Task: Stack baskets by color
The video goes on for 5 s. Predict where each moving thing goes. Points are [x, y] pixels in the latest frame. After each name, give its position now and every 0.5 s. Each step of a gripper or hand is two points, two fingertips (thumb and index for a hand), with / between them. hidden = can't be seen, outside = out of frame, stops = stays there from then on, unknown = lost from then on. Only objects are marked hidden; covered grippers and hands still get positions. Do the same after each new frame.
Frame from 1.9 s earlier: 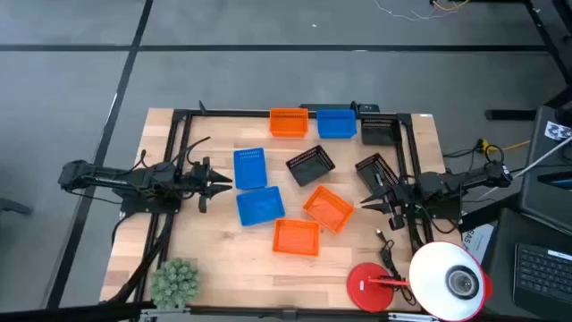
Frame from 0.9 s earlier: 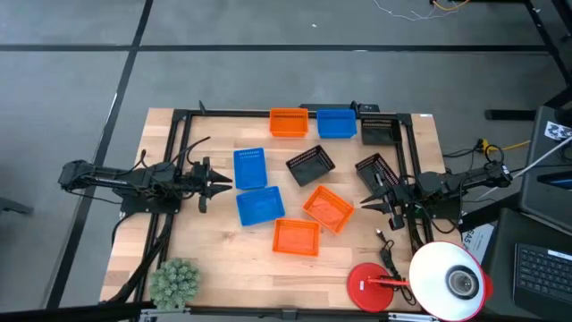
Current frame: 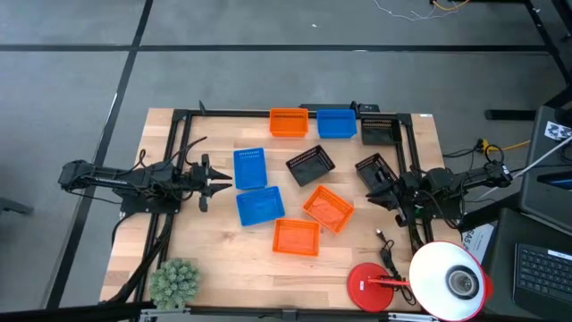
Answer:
black plastic basket: [377, 175] [377, 175] [377, 175] [378, 176] [378, 176] [378, 176] [376, 177] [364, 166] [368, 127] [372, 125] [375, 123]
robot's left gripper: [232, 177]/[232, 183] [227, 161]/[228, 166] stops
robot's right gripper: [368, 200]/[367, 196] [386, 143]/[388, 141] [385, 148]/[388, 147] [389, 154]/[391, 152] [382, 152]/[388, 147] [385, 169]/[396, 163] [379, 172]/[387, 169] [373, 156]/[373, 156] [381, 117]/[381, 117] [391, 114]/[391, 114] [390, 111]/[390, 111]

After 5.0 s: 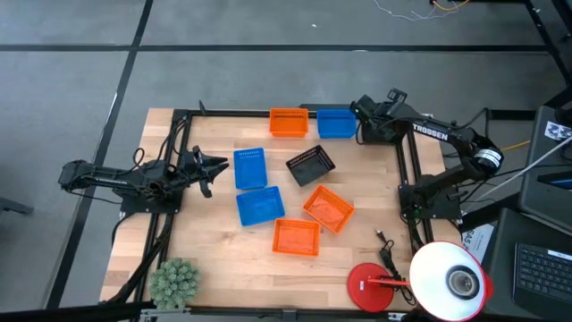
black plastic basket: [375, 123] [374, 131] [372, 140] [371, 143] stops
black plastic basket: [310, 165] [310, 165] [310, 165] [310, 165] [310, 165] [313, 164] [326, 154] [339, 144] [355, 142] [371, 142] [371, 141]
black plastic basket: [380, 131] [376, 137] [372, 143] stops
robot's right gripper: [390, 111]/[390, 111] [377, 123]/[377, 123] [372, 128]/[372, 128] [369, 134]/[371, 127] [335, 158]/[335, 151] [327, 177]/[326, 170] [327, 181]/[326, 176] [340, 168]/[340, 167] [379, 148]/[379, 148] [378, 158]/[378, 158] [381, 159]/[382, 158]

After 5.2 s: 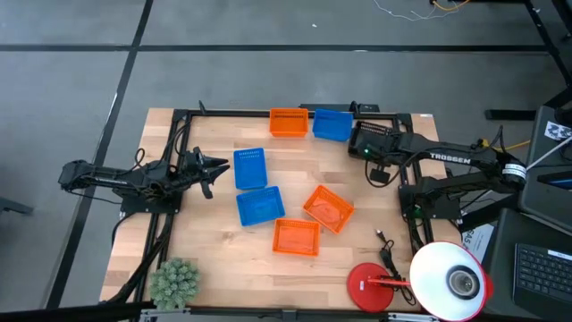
black plastic basket: [370, 145] [370, 145] [370, 145] [371, 139] [372, 132] [373, 128] stops
black plastic basket: [371, 140] [370, 143] [370, 144] [371, 138] [372, 131] [373, 127] stops
black plastic basket: [370, 147] [370, 147] [370, 147] [371, 141] [372, 133] [373, 128] stops
robot's left gripper: [228, 160]/[230, 165] [228, 160]/[230, 165] [228, 160]/[230, 165] [228, 160]/[230, 165] [228, 160]/[230, 165] [228, 160]/[230, 165] [228, 160]/[230, 165] [229, 162]/[230, 167] [252, 176]/[251, 182] [299, 174]/[299, 180] [265, 155]/[269, 158]
robot's right gripper: [380, 156]/[381, 155] [378, 157]/[382, 149] [369, 174]/[372, 165] [369, 164]/[373, 156] [374, 152]/[380, 145] [371, 147]/[378, 141] [358, 161]/[364, 156] [352, 186]/[354, 178] [349, 190]/[349, 181] [356, 199]/[355, 190] [359, 200]/[359, 191]

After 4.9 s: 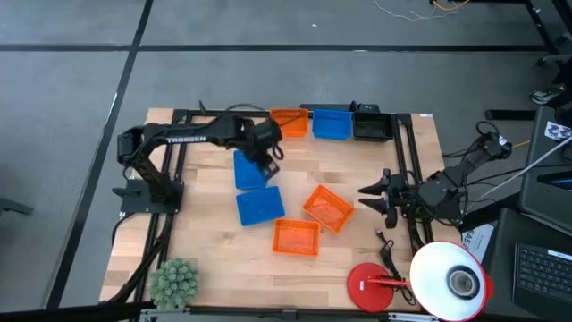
blue plastic basket: [250, 168] [250, 168] [251, 169] [276, 149] [300, 118] [318, 104] [330, 109] [331, 114] [337, 117] [334, 118] [332, 123]
human hand: outside outside outside outside outside outside [307, 316]/[300, 310] [309, 307]/[302, 300] [317, 308]/[315, 300] [317, 304]/[314, 296] [317, 302]/[313, 293]
robot's left gripper: [266, 158]/[269, 162] [265, 161]/[269, 163] [265, 177]/[269, 179] [271, 176]/[271, 176] [315, 124]/[315, 124] [320, 125]/[320, 125] [331, 123]/[331, 123] [328, 125]/[328, 125] [335, 128]/[335, 128] [334, 125]/[334, 128] [334, 119]/[334, 124]
robot's right gripper: [359, 201]/[359, 192] [359, 201]/[359, 191] [360, 205]/[359, 195] [360, 205]/[359, 195] [359, 202]/[359, 193] [359, 213]/[357, 202] [357, 209]/[354, 199] [358, 213]/[354, 203] stops

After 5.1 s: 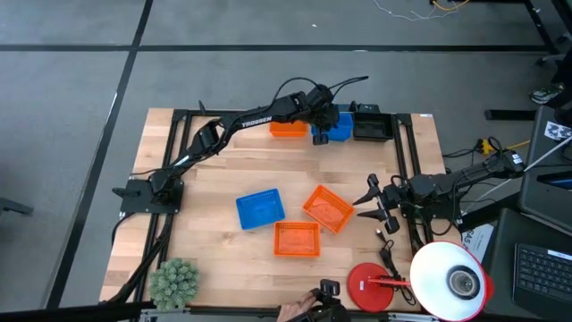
orange plastic basket: [328, 208] [328, 208] [328, 208] [328, 208] [328, 208] [328, 208] [328, 208] [328, 208] [326, 205] [314, 178] [293, 119]
robot's left gripper: [334, 120]/[334, 125] [328, 125]/[328, 130] [332, 123]/[332, 128] [281, 137]/[282, 142] [257, 174]/[258, 179] [301, 179]/[300, 185] [328, 182]/[327, 187] [334, 186]/[333, 190] [327, 191]/[326, 193] [307, 155]/[307, 156] [283, 106]/[283, 106]
robot's right gripper: [357, 215]/[353, 205] [357, 215]/[353, 205] [357, 215]/[353, 205] [357, 215]/[353, 205] [357, 214]/[353, 205] [360, 215]/[355, 205] [379, 222]/[371, 211] [392, 231]/[383, 221] [395, 233]/[386, 224] [393, 234]/[384, 224] [390, 231]/[381, 221]

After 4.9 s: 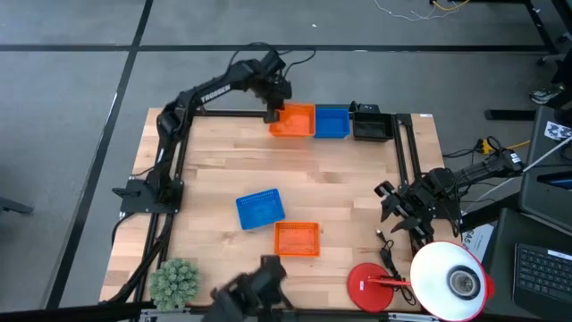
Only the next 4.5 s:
human hand: outside outside outside [258, 269]/[248, 259] [264, 270]/[254, 260] [266, 273]/[256, 263] [267, 275]/[257, 266] [269, 277]/[259, 267] [265, 281]/[254, 272] outside
robot's left gripper: [285, 108]/[285, 108] [286, 106]/[286, 106] [282, 104]/[282, 104] [283, 103]/[283, 107] [286, 91]/[286, 96] [287, 89]/[288, 94] [287, 98]/[287, 102] [289, 91]/[290, 96] [284, 102]/[284, 107] [291, 133]/[291, 138]

